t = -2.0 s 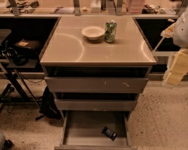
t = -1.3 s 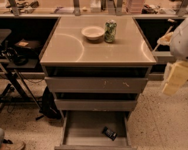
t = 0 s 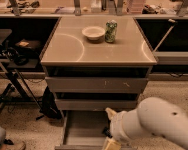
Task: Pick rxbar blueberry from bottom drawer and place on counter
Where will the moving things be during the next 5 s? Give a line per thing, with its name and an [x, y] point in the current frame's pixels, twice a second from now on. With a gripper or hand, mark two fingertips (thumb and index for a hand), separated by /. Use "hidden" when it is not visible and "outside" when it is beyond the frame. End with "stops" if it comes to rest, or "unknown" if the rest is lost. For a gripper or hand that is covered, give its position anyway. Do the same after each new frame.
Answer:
robot gripper: [103, 149]/[106, 109] [105, 149]/[107, 116] [107, 143]/[115, 108] [111, 133]/[125, 98] [116, 126]/[131, 94] [121, 127]/[139, 96] [126, 124]/[152, 96] [127, 126]/[150, 98] [124, 126]/[146, 102] [122, 125]/[143, 104] [120, 130]/[140, 111]

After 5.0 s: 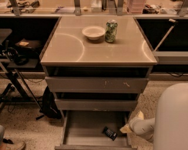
robot gripper: [120, 130]/[140, 111] [119, 133]/[137, 114] [115, 141]/[130, 121] [113, 143]/[127, 124] [110, 144]/[121, 122] [104, 145]/[113, 123] [105, 144]/[114, 122] [105, 138]/[114, 119] [105, 138]/[115, 120] [107, 138]/[117, 120] [107, 139]/[118, 121]

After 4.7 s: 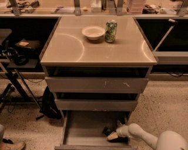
dark blue rxbar blueberry bar: [110, 134] [110, 134] [110, 134] [111, 132] [112, 129] [112, 125] [111, 121] [112, 123] [114, 121] [114, 119] [110, 121]
robot gripper: [107, 138]/[118, 121] [107, 139]/[118, 122] [107, 140]/[117, 123] [107, 138]/[116, 124] [109, 133]/[112, 126] [108, 129]/[111, 121] [106, 125]/[110, 116] [108, 127]/[112, 118] [109, 125]/[113, 116] [109, 124]/[114, 114] [105, 127]/[111, 115]

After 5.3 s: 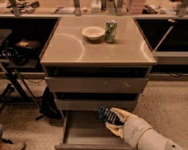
dark blue rxbar blueberry bar: [111, 116] [111, 113] [111, 89] [112, 56] [113, 23] [116, 22] [126, 26] [115, 34] [106, 33] [114, 28] [125, 29]
robot gripper: [105, 123]/[110, 109] [105, 119]/[110, 106] [106, 97]/[111, 81] [108, 65]/[111, 47] [109, 33]/[112, 13] [113, 32]/[115, 12] [125, 35]/[126, 17] [115, 40]/[114, 26] [107, 40]/[105, 26] [115, 34]/[112, 20] [127, 36]/[123, 22]
human hand: outside outside outside outside outside outside [1, 112]/[11, 113] [0, 129]/[4, 130] outside outside outside

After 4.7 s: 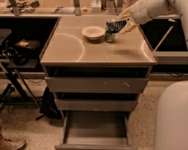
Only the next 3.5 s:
dark blue rxbar blueberry bar: [118, 26] [128, 31] [127, 35] [123, 39] [120, 42] [120, 43] [118, 45] [116, 48]
robot gripper: [120, 33]/[117, 18] [130, 37]/[126, 23] [130, 41]/[126, 27] [125, 44]/[122, 30] [121, 47]/[118, 35] [121, 47]/[118, 35] [120, 47]/[117, 33] [120, 46]/[117, 30]

